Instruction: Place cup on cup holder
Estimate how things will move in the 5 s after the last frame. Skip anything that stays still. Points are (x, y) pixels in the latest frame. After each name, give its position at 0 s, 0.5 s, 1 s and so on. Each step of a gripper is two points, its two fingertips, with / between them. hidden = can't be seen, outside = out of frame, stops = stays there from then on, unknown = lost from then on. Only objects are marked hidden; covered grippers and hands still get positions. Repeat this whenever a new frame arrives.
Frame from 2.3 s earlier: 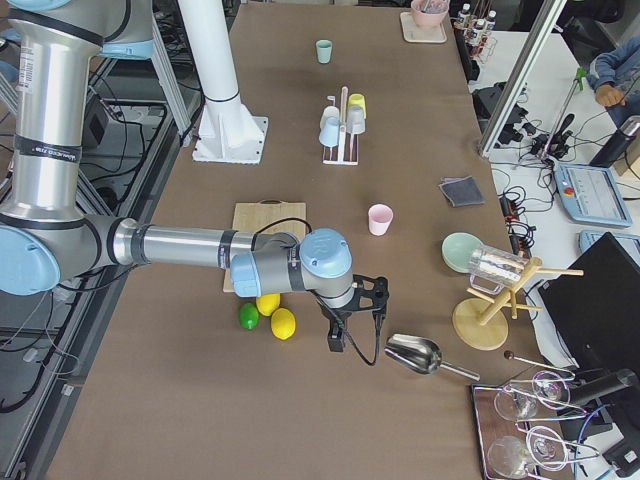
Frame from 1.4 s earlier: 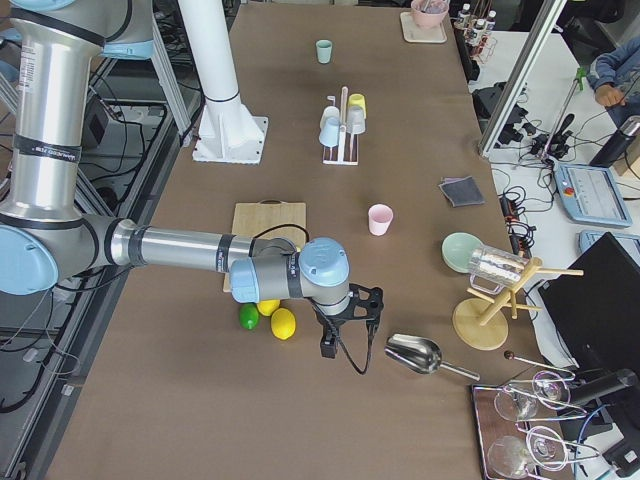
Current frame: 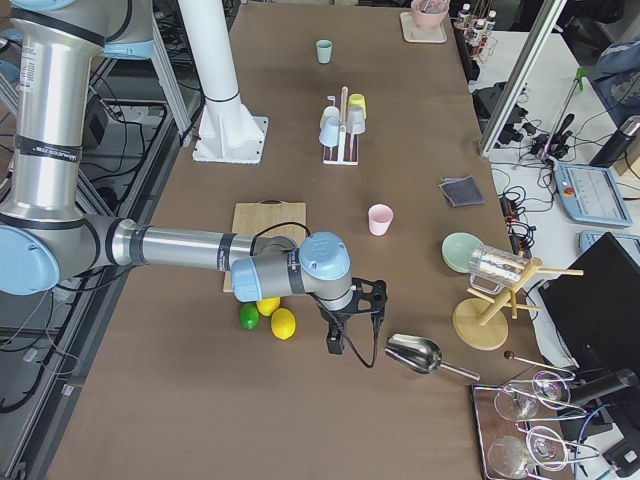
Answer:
robot's left gripper: outside/(347, 1) outside/(347, 1) outside/(347, 1) outside/(347, 1) outside/(348, 0) outside outside/(368, 8) (368, 14)/(362, 23) (361, 24)/(356, 33) (357, 36)/(352, 44) (350, 47)/(345, 56)
robot's right gripper: (346, 310)/(341, 346) (354, 299)/(353, 335) (369, 272)/(373, 305) (372, 262)/(379, 293) (386, 239)/(393, 268) (392, 220)/(403, 244) (402, 209)/(420, 227) (407, 195)/(428, 209) (388, 194)/(411, 204) (374, 202)/(398, 211) (369, 211)/(392, 219)

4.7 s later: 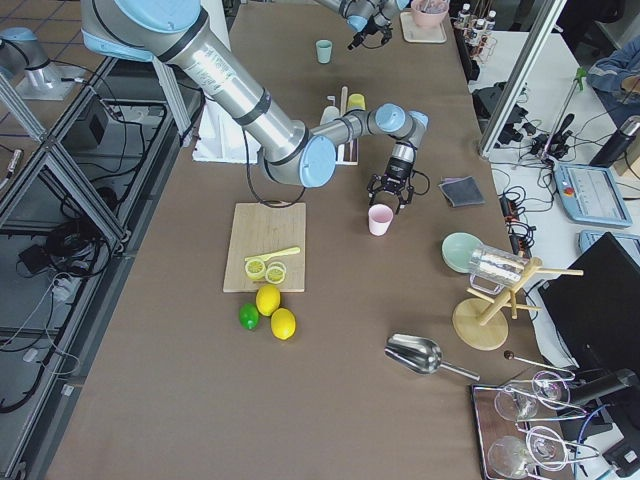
pink cup: (380, 219) (380, 219) (380, 220) (379, 221) (379, 222) (379, 219) (378, 214) (378, 210) (379, 206) (381, 203) (388, 202)
robot's left gripper: (354, 41)/(349, 50) (348, 49)/(342, 58) (343, 50)/(337, 60) (340, 50)/(335, 60) (337, 50)/(332, 60) (337, 50)/(331, 60) (334, 52)/(329, 62) (332, 55)/(326, 64) stops
robot's right gripper: (371, 206)/(395, 214) (367, 213)/(391, 222) (367, 218)/(391, 227) (365, 223)/(389, 232) (364, 226)/(388, 235) (364, 228)/(383, 235) (367, 223)/(387, 229) (365, 216)/(385, 224) (368, 213)/(385, 225) (375, 201)/(390, 217) (381, 194)/(396, 210)

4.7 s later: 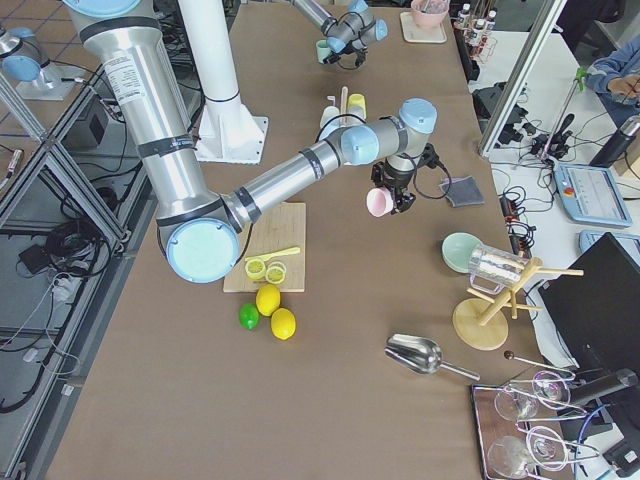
pink cup: (381, 201) (394, 203) (406, 204) (406, 168) (407, 132) (404, 100) (383, 96) (373, 97) (376, 105) stops
mint green cup: (324, 51) (324, 51) (324, 51) (324, 48) (323, 45) (325, 41) (337, 35) (349, 31) (362, 31) (367, 32) (369, 33)
robot's left gripper: (329, 54)/(324, 64) (328, 54)/(323, 64) (327, 54)/(322, 64) (325, 55)/(321, 63) (322, 52)/(319, 59) (324, 46)/(321, 53) (337, 36)/(332, 43) (357, 37)/(351, 45) (368, 35)/(363, 43) (374, 32)/(369, 40) (380, 37)/(375, 42)
robot's right gripper: (378, 197)/(393, 213) (383, 194)/(399, 209) (399, 196)/(420, 204) (410, 177)/(432, 180) (408, 131)/(429, 136) (395, 94)/(414, 100) (372, 79)/(389, 87) (367, 96)/(383, 104) (372, 101)/(388, 108) stops

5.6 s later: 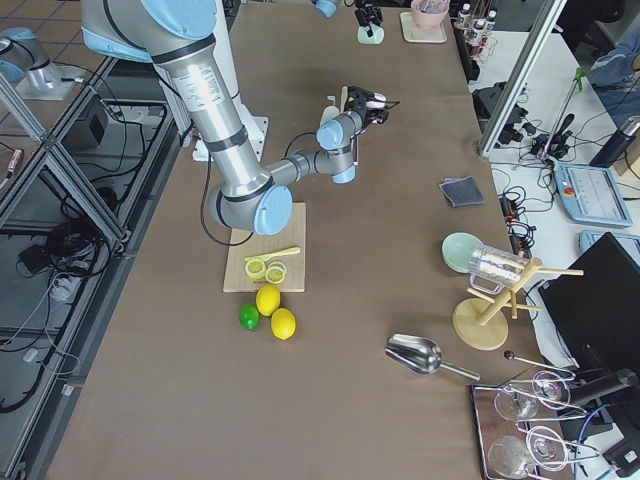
pink cup: (375, 106) (370, 107) (365, 109) (360, 113) (358, 116) (357, 119) (356, 123) (356, 127) (355, 131) stops
mint green cup: (371, 35) (367, 33) (363, 31) (353, 41) (344, 52) (336, 64) (327, 76) (330, 77) (333, 78) (335, 79) (336, 82)
robot's left gripper: (381, 38)/(372, 40) (379, 35)/(368, 35) (375, 32)/(363, 30) (368, 34)/(355, 34) (350, 52)/(336, 54) (338, 70)/(326, 73) (339, 74)/(326, 77) (345, 76)/(332, 80) stops
robot's right gripper: (371, 101)/(387, 107) (362, 102)/(378, 108) (360, 103)/(376, 108) (358, 103)/(375, 108) (356, 104)/(374, 108) (355, 104)/(372, 108) (353, 106)/(370, 110) (347, 115)/(370, 120) (347, 116)/(370, 122) (349, 112)/(371, 119) (354, 107)/(377, 115)

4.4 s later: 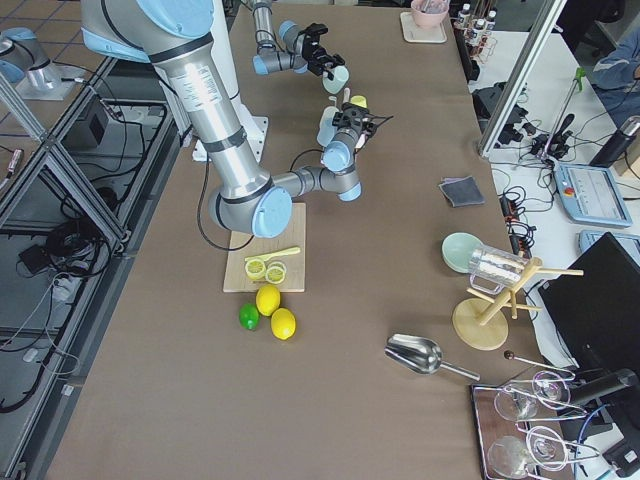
mint green cup: (335, 79) (336, 82) (337, 84) (336, 89) (334, 97) (332, 104) stops
robot's left gripper: (347, 77)/(335, 81) (347, 77)/(335, 82) (348, 81)/(336, 86) (348, 84)/(336, 89) (347, 86)/(335, 91) (349, 82)/(331, 88) (356, 66)/(338, 72) (379, 46)/(362, 55) (393, 51)/(378, 63) (390, 57)/(375, 67) (365, 49)/(352, 56)
robot's right gripper: (348, 112)/(371, 119) (353, 108)/(376, 116) (364, 102)/(387, 111) (381, 111)/(405, 121) (400, 139)/(423, 152) (414, 175)/(435, 191) (422, 173)/(437, 195) (431, 155)/(445, 179) (417, 165)/(432, 190) (393, 196)/(409, 220) (366, 229)/(382, 253)

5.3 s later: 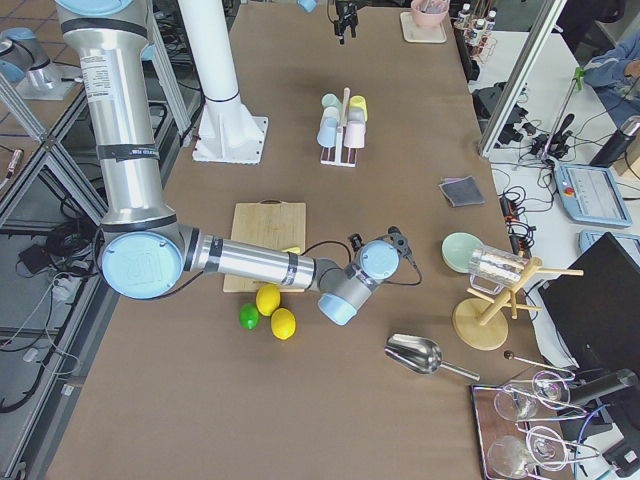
robot's left gripper: (353, 40)/(343, 46) (347, 20)/(345, 29) (344, 7)/(343, 16) outside/(340, 1) outside stops
robot's right gripper: (355, 248)/(370, 274) (355, 264)/(366, 292) (386, 237)/(395, 266) (405, 224)/(404, 254) (411, 241)/(403, 270) (404, 257)/(403, 287) (382, 279)/(388, 311) (353, 315)/(356, 350) (346, 331)/(347, 366) (349, 328)/(349, 363) (353, 328)/(353, 364)

